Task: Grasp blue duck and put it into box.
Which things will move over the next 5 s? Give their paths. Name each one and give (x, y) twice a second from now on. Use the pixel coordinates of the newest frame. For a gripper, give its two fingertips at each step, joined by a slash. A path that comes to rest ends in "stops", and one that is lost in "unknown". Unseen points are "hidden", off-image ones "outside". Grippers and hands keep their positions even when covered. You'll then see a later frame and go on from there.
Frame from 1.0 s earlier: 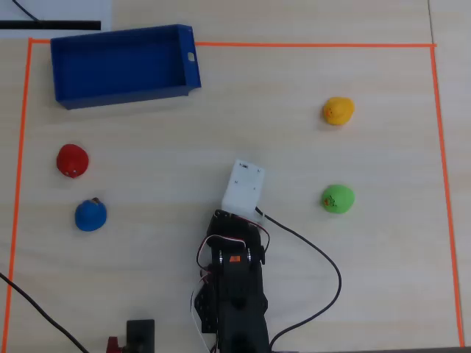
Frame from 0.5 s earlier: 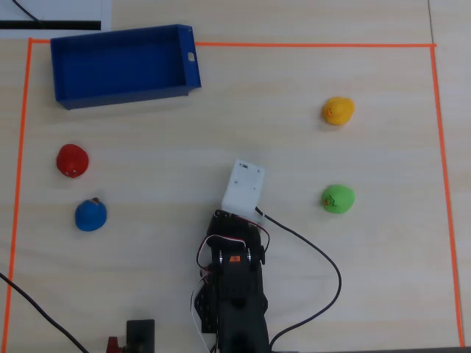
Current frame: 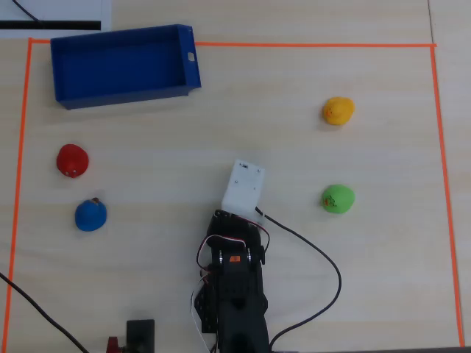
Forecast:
gripper: (231, 217)/(230, 217) (231, 217)/(230, 217) (231, 217)/(230, 217) (235, 218)/(235, 218) (180, 208)/(142, 202) (135, 215)/(94, 215) (118, 218)/(76, 219) (114, 215)/(77, 215) (126, 200)/(116, 198) (156, 83)/(149, 77) (139, 65)/(130, 57)

